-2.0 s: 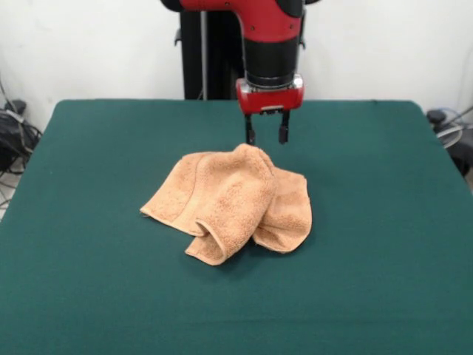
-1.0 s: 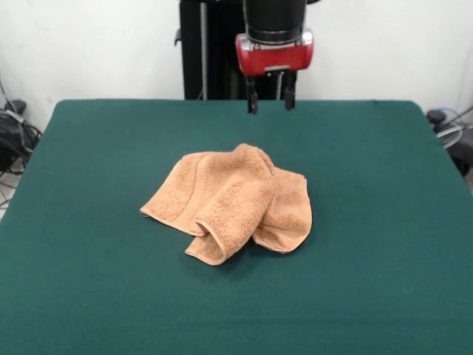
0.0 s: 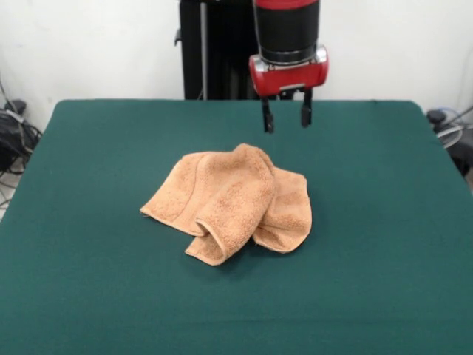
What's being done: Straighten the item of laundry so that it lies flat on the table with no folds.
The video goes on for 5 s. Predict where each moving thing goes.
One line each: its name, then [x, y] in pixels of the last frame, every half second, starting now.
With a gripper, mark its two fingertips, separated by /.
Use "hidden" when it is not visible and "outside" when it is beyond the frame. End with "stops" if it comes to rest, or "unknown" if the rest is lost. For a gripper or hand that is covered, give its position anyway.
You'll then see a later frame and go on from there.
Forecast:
gripper: [305, 126]/[278, 131] [305, 132]/[278, 137] [292, 135]/[264, 140] [251, 138]/[222, 142] [233, 152]/[204, 156] [240, 163]/[213, 168] [243, 163]/[216, 169] [244, 164]/[218, 169] [250, 164]/[223, 170] [248, 164]/[221, 170] [245, 163]/[218, 169]

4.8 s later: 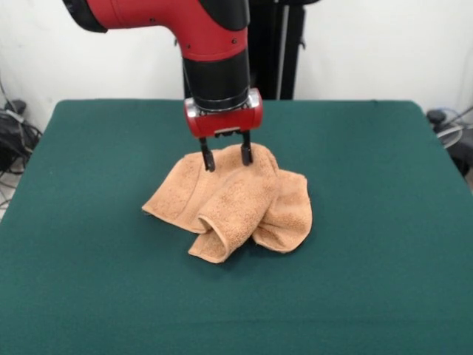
gripper: [246, 163]/[219, 169] [244, 163]/[217, 169] [240, 165]/[213, 170] [238, 168]/[211, 174] [247, 170]/[221, 176] [248, 170]/[221, 176] [241, 164]/[213, 170] [238, 155]/[207, 161] [246, 138]/[217, 143] [257, 98]/[232, 104] [270, 82]/[246, 88]

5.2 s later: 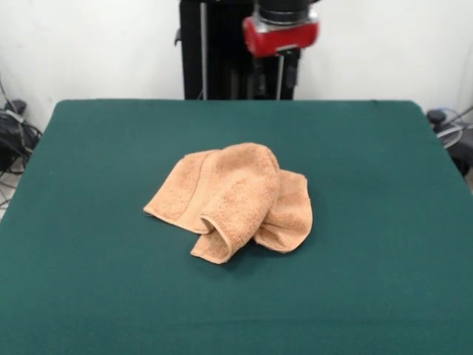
gripper: [294, 86]/[271, 92] [303, 91]/[280, 98] [272, 88]/[248, 93] [278, 92]/[254, 97] [276, 92]/[252, 98] [271, 83]/[247, 88] [269, 70]/[246, 75] [279, 79]/[256, 84] [293, 101]/[270, 107] [295, 115]/[271, 121] [294, 123]/[268, 129]

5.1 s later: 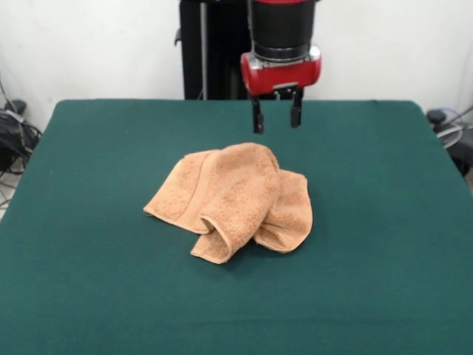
gripper: [294, 124]/[268, 130] [297, 138]/[270, 144] [310, 151]/[283, 158] [318, 159]/[290, 166] [318, 168]/[289, 175] [321, 186]/[293, 192] [326, 187]/[300, 194] [321, 186]/[296, 193] [316, 189]/[290, 195] [314, 189]/[288, 196] [306, 189]/[281, 194]

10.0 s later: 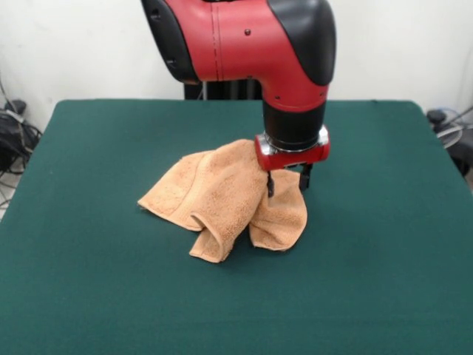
gripper: [302, 188]/[276, 194] [302, 188]/[276, 194] [302, 188]/[276, 194] [302, 189]/[276, 194] [309, 187]/[283, 193] [310, 168]/[284, 173] [312, 154]/[284, 158] [301, 148]/[273, 151] [294, 149]/[266, 151] [276, 146]/[247, 147] [275, 141]/[245, 142]

